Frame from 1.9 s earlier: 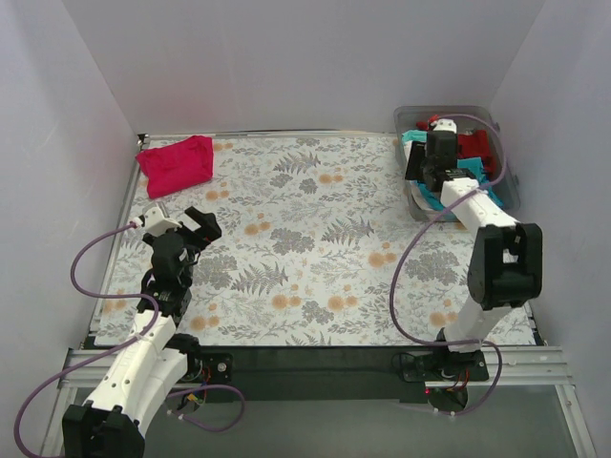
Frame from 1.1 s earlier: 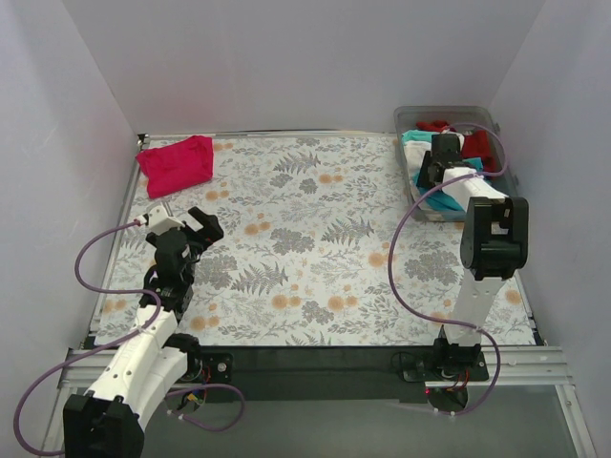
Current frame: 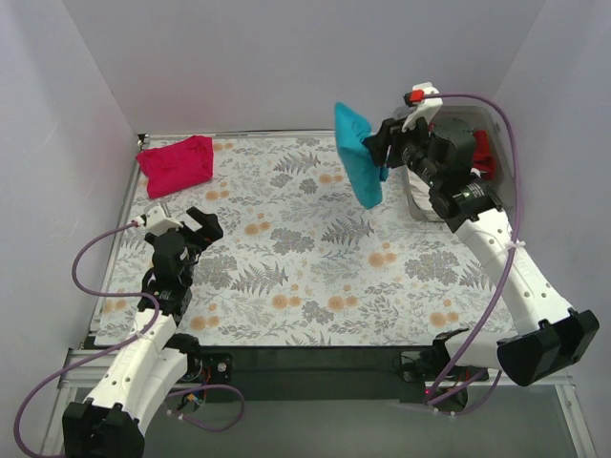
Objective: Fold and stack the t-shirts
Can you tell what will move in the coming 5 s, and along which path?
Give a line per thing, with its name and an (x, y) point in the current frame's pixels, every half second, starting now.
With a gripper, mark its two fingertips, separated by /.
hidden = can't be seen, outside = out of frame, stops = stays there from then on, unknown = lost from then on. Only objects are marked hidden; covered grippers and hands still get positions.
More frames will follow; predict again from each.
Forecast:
teal t-shirt: (360, 155) (319, 225) (318, 226) (318, 227) (323, 235) (328, 243) (320, 244) (307, 242) (295, 240) stops
robot's left gripper: (185, 230)/(214, 214) (206, 230)/(234, 218) (268, 202)/(297, 198) (275, 200)/(304, 197) (280, 197)/(309, 194) (300, 206)/(323, 207) (298, 214)/(301, 214) (255, 153)/(259, 152) (199, 178)/(221, 165) (226, 228)/(252, 217) (255, 225)/(278, 220)
robot's right gripper: (366, 139)/(383, 133) (363, 222)/(382, 218) (327, 234)/(342, 228) (313, 228)/(318, 226) (327, 226)/(329, 225) (354, 262)/(357, 261) (358, 263)/(360, 262) (352, 191)/(355, 190) (376, 194)/(379, 193) (359, 240)/(374, 236) (351, 256)/(364, 251)

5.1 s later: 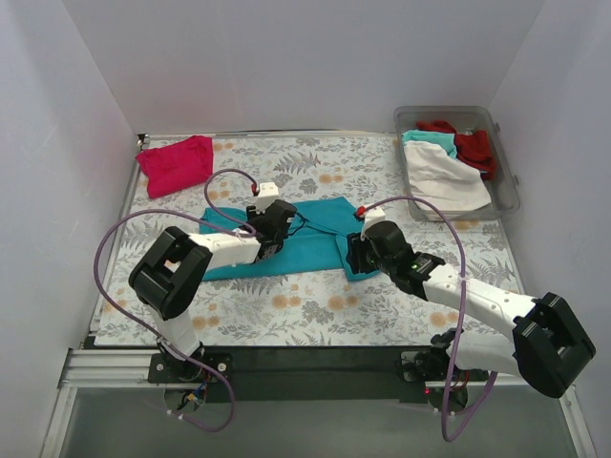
teal t-shirt: (291, 239) (291, 239) (291, 239) (290, 239) (290, 239) (291, 233) (293, 216) (308, 198) (311, 206) (305, 197) (289, 173)
robot's left gripper: (259, 227)/(275, 225) (263, 229)/(278, 228) (260, 234)/(266, 233) (257, 227)/(261, 227) (252, 226)/(256, 225) (248, 225)/(252, 224) (225, 182)/(229, 180) (200, 135)/(204, 133) (204, 110)/(209, 109) (223, 98)/(228, 98) (172, 84)/(178, 84)
robot's right gripper: (347, 258)/(359, 253) (345, 258)/(358, 254) (342, 261)/(354, 256) (339, 270)/(351, 264) (348, 277)/(358, 272) (353, 270)/(355, 269) (375, 204)/(379, 203) (414, 148)/(418, 146) (417, 138)/(422, 137) (383, 138)/(387, 137) (411, 148)/(415, 145)

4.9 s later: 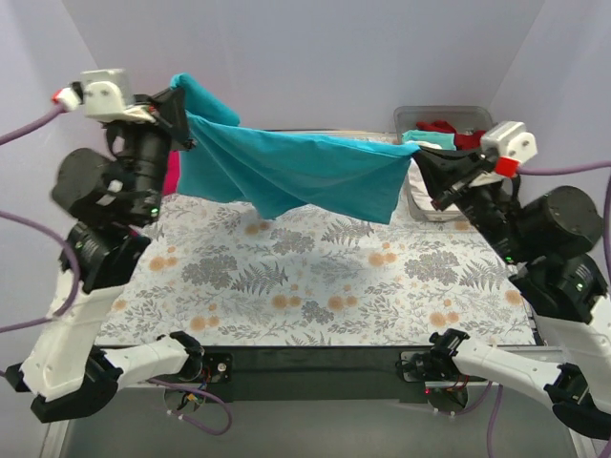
teal t-shirt: (290, 164) (291, 230) (320, 289) (322, 283) (322, 284) (322, 284) (321, 283) (318, 279) (314, 275) (313, 257) (311, 240)
robot's left gripper: (177, 86)/(183, 85) (209, 124)/(214, 124) (268, 215)/(273, 216) (251, 183)/(284, 180) (242, 206)/(271, 200) (251, 203)/(276, 199) (256, 207)/(280, 204) (265, 215)/(288, 213) (251, 211)/(274, 206) (243, 195)/(265, 189) (245, 183)/(267, 178)
robot's right gripper: (408, 147)/(412, 144) (415, 156)/(419, 154) (400, 202)/(402, 202) (390, 193)/(402, 191) (381, 192)/(402, 188) (376, 212)/(396, 207) (373, 216)/(393, 211) (373, 216)/(393, 211) (373, 216)/(393, 211) (365, 229)/(384, 224) (354, 221)/(371, 217)

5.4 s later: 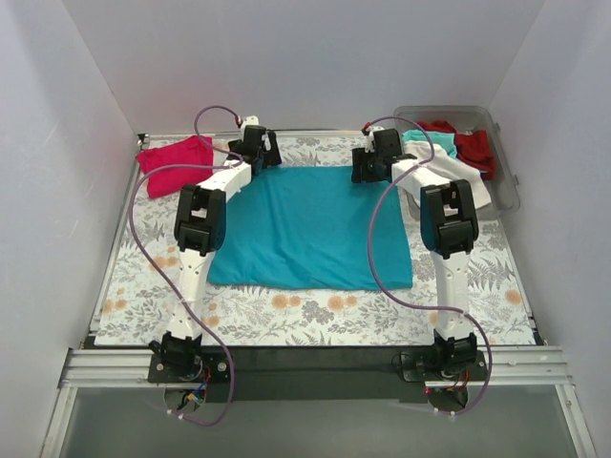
teal t-shirt: (310, 226) (309, 225) (308, 224) (308, 224) (308, 224) (308, 224) (308, 224) (308, 224) (310, 221) (310, 215) (310, 214)
robot's left gripper: (247, 165)/(273, 159) (217, 177)/(249, 162) (198, 262)/(226, 241) (207, 279)/(230, 258) (213, 282)/(231, 265) (217, 282)/(230, 269) (223, 290)/(236, 278) (228, 284)/(231, 282) (237, 248)/(240, 247) (244, 223)/(247, 221) (247, 206)/(261, 200)
robot's right gripper: (352, 179)/(368, 177) (334, 179)/(351, 172) (298, 257)/(311, 244) (290, 267)/(302, 253) (293, 271)/(305, 258) (294, 278)/(306, 265) (295, 281)/(307, 269) (295, 281)/(307, 269) (297, 279)/(309, 267) (301, 270)/(315, 259) (307, 273)/(322, 263)

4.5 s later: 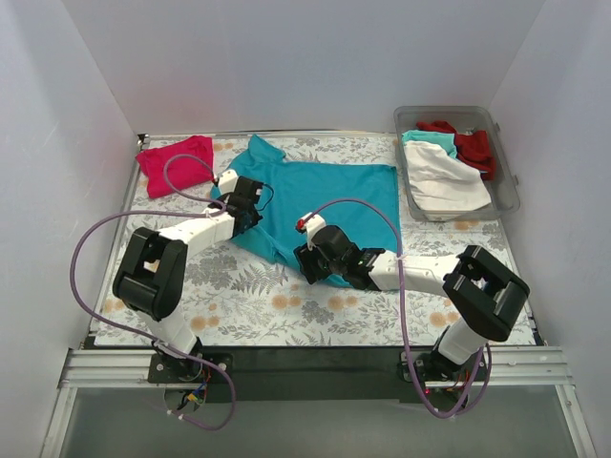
teal t-shirt: (310, 215) (310, 214) (310, 213) (310, 213) (310, 213) (309, 213) (308, 213) (306, 214) (302, 217) (300, 221) (299, 224)
robot's left gripper: (245, 220)/(248, 219) (246, 207)/(264, 199) (223, 221)/(244, 209) (223, 227)/(240, 217) (230, 226)/(238, 221) (230, 233)/(238, 228) (233, 236)/(236, 234) (225, 235)/(227, 233) (223, 252)/(226, 250) (206, 261)/(226, 241) (231, 256)/(255, 237)
robot's right gripper: (301, 270)/(315, 259) (308, 273)/(322, 263) (307, 273)/(322, 262) (307, 273)/(321, 263) (307, 273)/(322, 263) (307, 274)/(321, 263) (306, 274)/(321, 264) (306, 274)/(321, 264) (307, 272)/(321, 261) (313, 269)/(330, 258) (345, 251)/(363, 244)

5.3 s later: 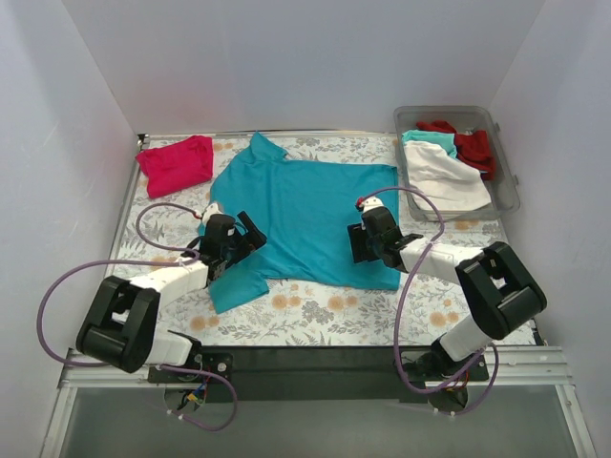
teal t-shirt: (299, 224) (299, 216) (299, 215) (299, 215) (299, 215) (299, 213) stops
robot's left gripper: (239, 253)/(264, 236) (241, 245)/(267, 231) (223, 275)/(252, 255) (216, 297)/(244, 276) (220, 310)/(245, 292) (228, 305)/(241, 296) (232, 301)/(235, 299) (236, 272)/(239, 270) (237, 263)/(240, 261) stops
robot's right gripper: (354, 251)/(373, 246) (359, 233)/(376, 230) (360, 224)/(377, 220) (367, 232)/(386, 227) (367, 233)/(386, 229) (368, 236)/(387, 231) (369, 237)/(388, 233) (380, 252)/(400, 250) (387, 270)/(408, 269) (389, 273)/(409, 273) (388, 268)/(405, 268)

